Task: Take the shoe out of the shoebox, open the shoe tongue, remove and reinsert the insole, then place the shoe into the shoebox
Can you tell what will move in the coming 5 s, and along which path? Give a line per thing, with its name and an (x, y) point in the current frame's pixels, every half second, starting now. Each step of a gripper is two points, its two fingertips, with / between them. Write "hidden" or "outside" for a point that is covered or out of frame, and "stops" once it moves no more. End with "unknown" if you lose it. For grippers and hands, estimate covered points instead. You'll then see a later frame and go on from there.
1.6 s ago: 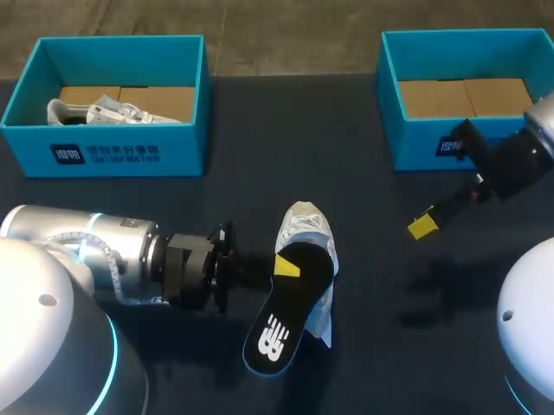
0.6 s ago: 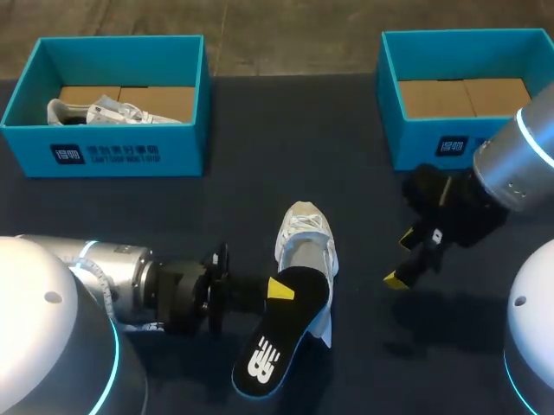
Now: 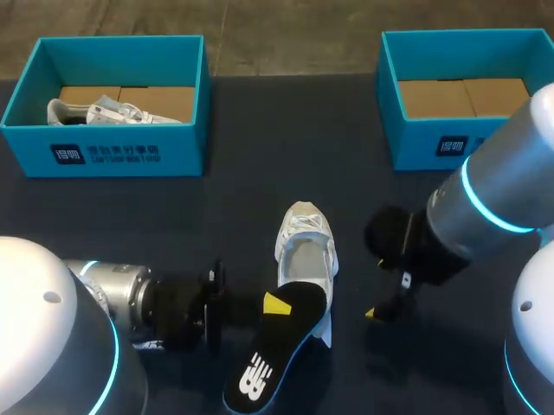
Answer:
black insole with white logo: (277, 345) (278, 341) (279, 336) (279, 334) (282, 337) (282, 328) (279, 322) (278, 324) (278, 321) (278, 319) (279, 315)
robot's left gripper: (290, 313)/(290, 316) (292, 308)/(292, 312) (295, 307)/(295, 310) (290, 307)/(290, 311) (293, 309)/(293, 313) (288, 301)/(288, 304) stops
robot's right gripper: (373, 317)/(384, 272) (365, 323)/(371, 277) (357, 327)/(363, 281) (354, 333)/(357, 285) (348, 333)/(352, 286) (346, 333)/(350, 286) (346, 333)/(350, 286) (344, 324)/(349, 278) stops

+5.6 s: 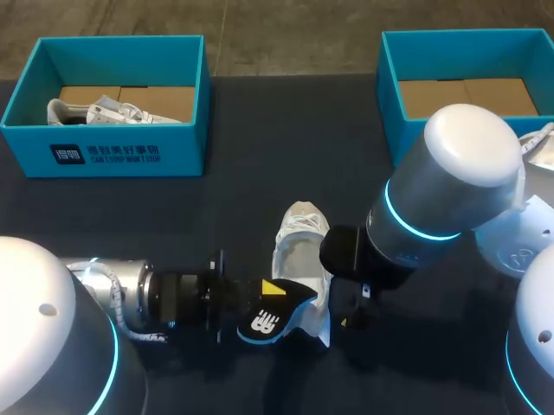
black insole with white logo: (278, 310) (272, 303) (278, 311) (286, 309) (289, 304) (290, 300) (290, 295) (294, 294) (295, 303) (296, 309) (296, 303)
robot's left gripper: (285, 295)/(285, 298) (280, 293)/(280, 296) (286, 296)/(286, 300) (295, 293)/(294, 296) (297, 289)/(297, 293) (297, 288)/(297, 291) (297, 286)/(296, 289) (299, 283)/(298, 287) (297, 281)/(297, 290) (299, 279)/(298, 295) (305, 278)/(303, 295)

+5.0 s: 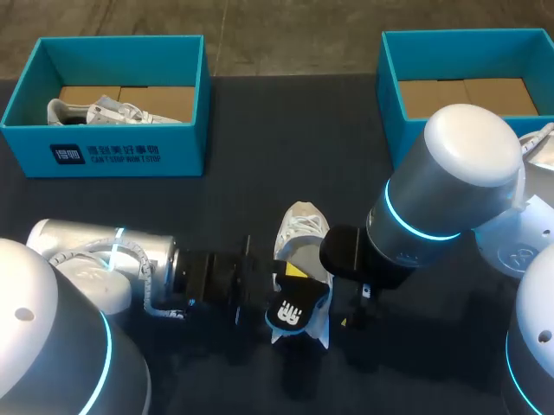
black insole with white logo: (296, 303) (299, 291) (298, 290) (297, 288) (295, 287) (296, 289) (296, 289) (297, 285) (296, 284) (296, 278) (298, 275)
robot's left gripper: (305, 278)/(303, 295) (310, 289)/(310, 293) (310, 288)/(309, 292) (306, 288)/(306, 292) (307, 286)/(306, 290) (308, 284)/(307, 289) (312, 281)/(310, 295) (311, 289)/(310, 295) (308, 295)/(307, 298) (307, 287)/(307, 291) (311, 286)/(311, 289)

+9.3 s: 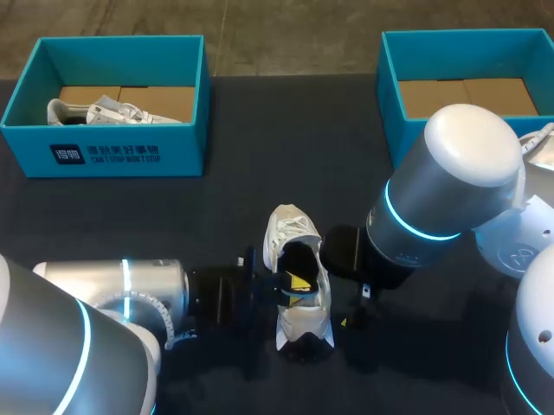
robot's left gripper: (308, 286)/(307, 289) (310, 280)/(309, 295) (304, 289)/(304, 296) (304, 290)/(304, 293) (310, 285)/(310, 289) (310, 282)/(308, 298) (307, 276)/(304, 297) (299, 283)/(295, 305) (285, 285)/(278, 306) (267, 289)/(257, 308) (250, 289)/(240, 304)
robot's right gripper: (349, 324)/(353, 278) (349, 324)/(353, 278) (349, 324)/(353, 278) (349, 324)/(353, 278) (349, 324)/(353, 278) (349, 324)/(353, 278) (349, 324)/(353, 278) (349, 324)/(353, 278) (350, 324)/(354, 278) (365, 305)/(366, 260) (391, 291)/(391, 246)

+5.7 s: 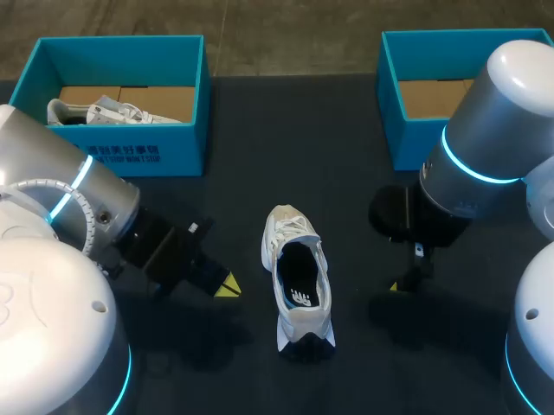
robot's left gripper: (237, 292)/(237, 292) (240, 294)/(239, 294) (262, 279)/(261, 279) (278, 280)/(277, 280) (282, 283)/(281, 283) (287, 295)/(286, 294) (287, 302)/(286, 302) (289, 306)/(288, 306) (288, 311)/(287, 311) (297, 313)/(296, 313) (297, 312)/(296, 312)
robot's right gripper: (398, 289)/(397, 244) (422, 278)/(419, 233) (473, 275)/(466, 230) (483, 275)/(476, 230) stops

